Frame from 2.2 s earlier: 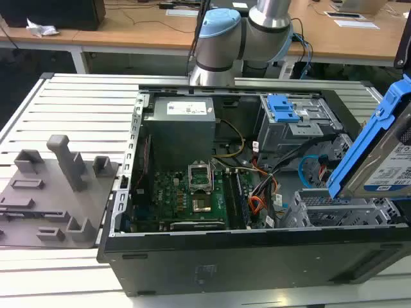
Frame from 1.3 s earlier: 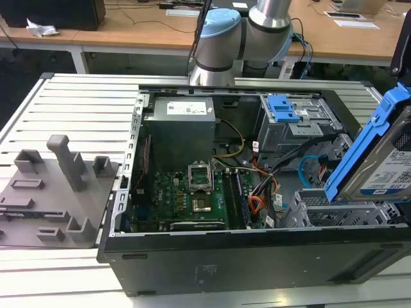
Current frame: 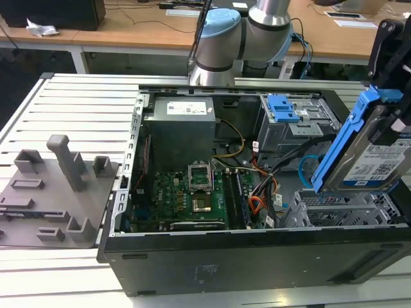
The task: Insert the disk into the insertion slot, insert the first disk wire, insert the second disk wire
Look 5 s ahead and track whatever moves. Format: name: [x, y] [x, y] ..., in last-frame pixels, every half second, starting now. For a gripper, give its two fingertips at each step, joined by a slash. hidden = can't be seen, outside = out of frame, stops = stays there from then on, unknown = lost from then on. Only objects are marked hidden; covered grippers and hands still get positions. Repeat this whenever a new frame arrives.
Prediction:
hard disk in blue caddy: [378, 144] [370, 152] [365, 157] [360, 160] [355, 167] [348, 176] [342, 187] [335, 199] [328, 210] [324, 217] [324, 217]
black two-finger gripper: [380, 142]/[376, 132] [370, 152]/[367, 141] [363, 157]/[360, 146] [359, 160]/[355, 149] [354, 166]/[351, 155] [350, 170]/[346, 159] [348, 174]/[341, 161] [346, 178]/[337, 163] [343, 182]/[332, 165] [341, 184]/[330, 167] [340, 182]/[330, 168]

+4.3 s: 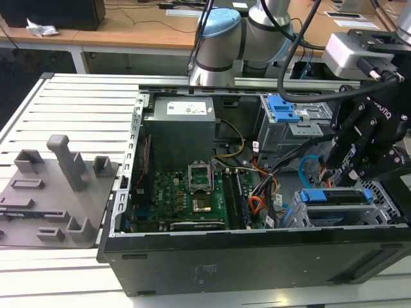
black two-finger gripper: [342, 185]/[329, 166] [340, 183]/[330, 167] [339, 181]/[331, 169] [337, 179]/[332, 170] [336, 177]/[332, 171] [335, 179]/[333, 175] [335, 184]/[333, 180] [336, 190]/[333, 185] [336, 195]/[333, 190] [336, 197]/[334, 193] [337, 198]/[334, 194]

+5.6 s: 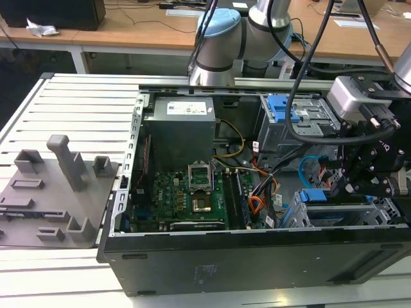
black two-finger gripper: [338, 199]/[335, 194] [338, 199]/[335, 194] [340, 200]/[334, 191] [343, 203]/[333, 186] [346, 199]/[336, 182] [349, 196]/[338, 179] [352, 193]/[341, 175] [354, 191]/[342, 173] [354, 191]/[342, 173] [356, 193]/[341, 170] [362, 199]/[339, 164]

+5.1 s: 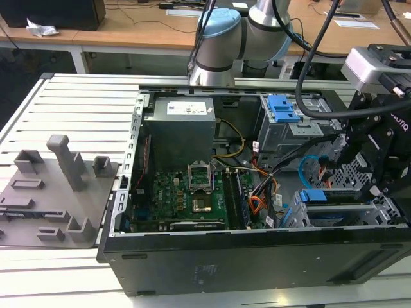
black two-finger gripper: [363, 200]/[338, 162] [359, 194]/[336, 158] [355, 188]/[333, 154] [351, 182]/[331, 149] [347, 178]/[329, 146] [345, 180]/[327, 149] [343, 183]/[326, 152] [343, 184]/[326, 154] [343, 185]/[327, 156] [343, 186]/[327, 158] [342, 185]/[329, 162]

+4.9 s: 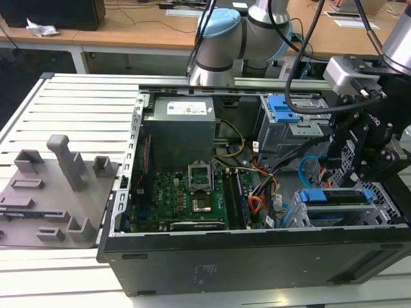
multicolored disk power cable with black connector: [326, 171] [326, 174] [327, 175] [327, 175] [328, 174] [330, 176] [332, 178] [335, 180] stops
black two-finger gripper: [343, 186]/[328, 160] [339, 180]/[331, 169] [336, 177]/[333, 171] [337, 177]/[335, 172] [340, 178]/[337, 173] [342, 181]/[340, 177] [345, 185]/[342, 180] [347, 188]/[345, 184] [349, 191]/[346, 186] stops

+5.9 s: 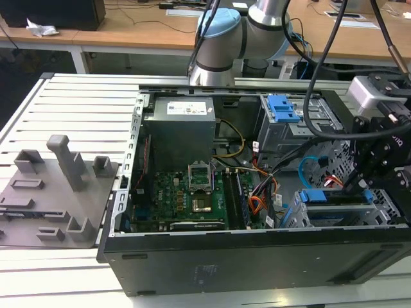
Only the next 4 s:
black two-finger gripper: [351, 194]/[348, 189] [353, 192]/[350, 185] [356, 190]/[351, 180] [357, 187]/[352, 177] [352, 184]/[347, 175] [346, 181]/[342, 173] [344, 180]/[340, 173] [344, 181]/[339, 172] [345, 183]/[338, 169]

